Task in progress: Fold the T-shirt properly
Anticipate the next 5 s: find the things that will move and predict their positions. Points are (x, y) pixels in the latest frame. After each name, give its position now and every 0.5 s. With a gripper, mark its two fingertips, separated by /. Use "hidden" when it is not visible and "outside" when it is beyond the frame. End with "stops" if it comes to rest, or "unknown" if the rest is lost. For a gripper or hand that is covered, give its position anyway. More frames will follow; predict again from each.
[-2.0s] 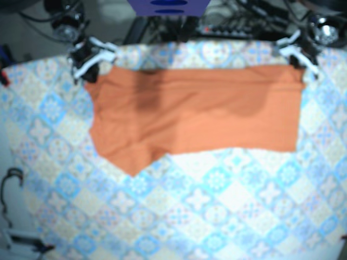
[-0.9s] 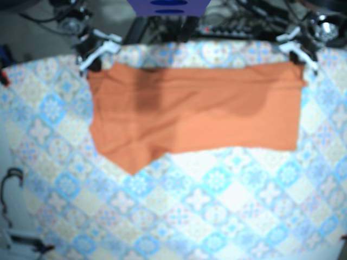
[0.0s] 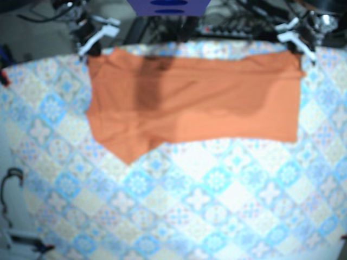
orange T-shirt: (191, 101) (190, 97) (190, 95) (190, 92) stops
robot's left gripper: (297, 54)/(297, 54) (298, 51)/(297, 50) (299, 48)/(299, 47) (299, 46)/(299, 45) (300, 49)/(298, 42) (301, 51)/(298, 40) (301, 51)/(298, 40) (300, 49)/(297, 39) (318, 63)/(314, 53) outside/(339, 84) outside/(338, 128)
robot's right gripper: (93, 57)/(92, 58) (88, 58)/(88, 58) (86, 58)/(86, 58) (86, 58)/(86, 58) (87, 53)/(85, 59) (86, 38)/(84, 45) (83, 38)/(81, 44) (60, 43)/(58, 49) (58, 43)/(55, 50) (37, 68)/(31, 73) (8, 135)/(1, 137)

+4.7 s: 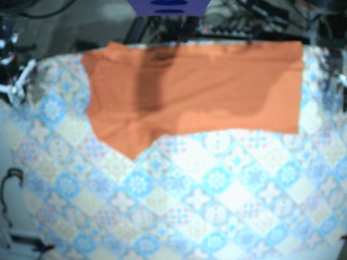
robot's left gripper: outside/(342, 102) (343, 132)/(335, 134) (323, 123)/(317, 128) (322, 115)/(316, 120) (321, 113)/(315, 118) (321, 113)/(315, 118) (318, 112)/(312, 118) stops
robot's right gripper: (27, 92)/(19, 95) (16, 147)/(8, 148) (74, 160)/(68, 162) (105, 142)/(100, 146) (121, 138)/(116, 142) (118, 150)/(111, 151) (114, 133)/(108, 133) (119, 134)/(113, 135) (119, 144)/(112, 145) (123, 142)/(114, 142) (128, 141)/(119, 142)

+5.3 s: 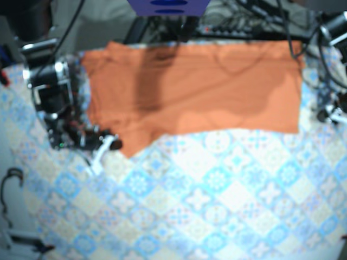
robot's left gripper: (318, 111)/(312, 116) (310, 113)/(304, 119) (302, 124)/(297, 130) (304, 127)/(300, 135) (306, 118)/(301, 126) (297, 122)/(292, 129) (291, 124)/(287, 132) (288, 126)/(286, 129) (287, 124)/(287, 125) (293, 117)/(293, 117) (298, 112)/(298, 113)
robot's right gripper: (124, 138)/(122, 139) (128, 138)/(128, 138) (128, 138)/(128, 138) (128, 137)/(128, 138) (128, 137)/(128, 138) (128, 137)/(127, 138) (128, 137)/(127, 138) (128, 138)/(127, 138) (131, 134)/(130, 134) (128, 135)/(127, 135) (116, 135)/(115, 135)

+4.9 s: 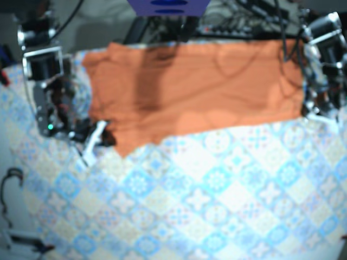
orange T-shirt: (190, 89) (190, 88) (194, 82) (192, 78) (190, 74) (190, 71) (190, 69) stops
robot's left gripper: (296, 113)/(296, 113) (299, 114)/(298, 114) (293, 112)/(293, 112) (297, 100)/(296, 100) (298, 94)/(298, 94) (298, 91)/(298, 91) (298, 89)/(297, 89) (293, 88)/(293, 88) (293, 89)/(293, 89) (292, 84)/(292, 84) (292, 79)/(292, 79)
robot's right gripper: (119, 137)/(118, 138) (110, 129)/(109, 129) (104, 118)/(104, 119) (90, 106)/(89, 106) (92, 94)/(91, 94) (89, 83)/(88, 83) (100, 72)/(99, 72) (105, 66)/(104, 66) (105, 58)/(104, 58) (110, 57)/(109, 57) (110, 56)/(109, 56)

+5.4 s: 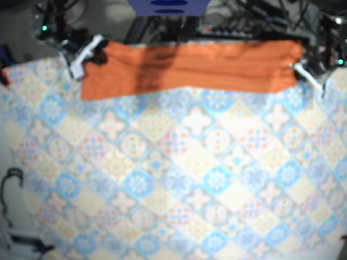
robot's left gripper: (291, 73)/(290, 73) (297, 78)/(297, 78) (300, 79)/(298, 79) (305, 79)/(293, 79) (307, 76)/(295, 76) (314, 65)/(302, 65) (316, 56)/(301, 61) (310, 56)/(295, 63) (303, 70)/(287, 77) (299, 69)/(282, 73) (297, 68)/(280, 71)
robot's right gripper: (110, 55)/(109, 56) (113, 55)/(113, 55) (116, 55)/(112, 56) (119, 54)/(108, 57) (109, 58)/(92, 61) (77, 66)/(60, 67) (69, 66)/(52, 66) (69, 66)/(53, 66) (69, 66)/(53, 66) (69, 66)/(53, 66) (73, 65)/(57, 65)

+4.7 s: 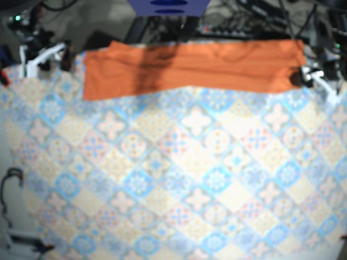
robot's left gripper: (299, 68)/(282, 73) (297, 68)/(278, 70) (295, 68)/(275, 66) (289, 59)/(271, 55) (288, 55)/(270, 52) (295, 61)/(277, 59) (298, 63)/(281, 63) (293, 70)/(276, 71) (291, 67)/(274, 68) (290, 64)/(274, 65) (288, 65)/(278, 66)
robot's right gripper: (73, 65)/(57, 64) (73, 65)/(57, 65) (73, 65)/(57, 65) (73, 65)/(57, 65) (73, 65)/(57, 65) (79, 65)/(62, 65) (80, 66)/(63, 66) (87, 62)/(70, 63) stops

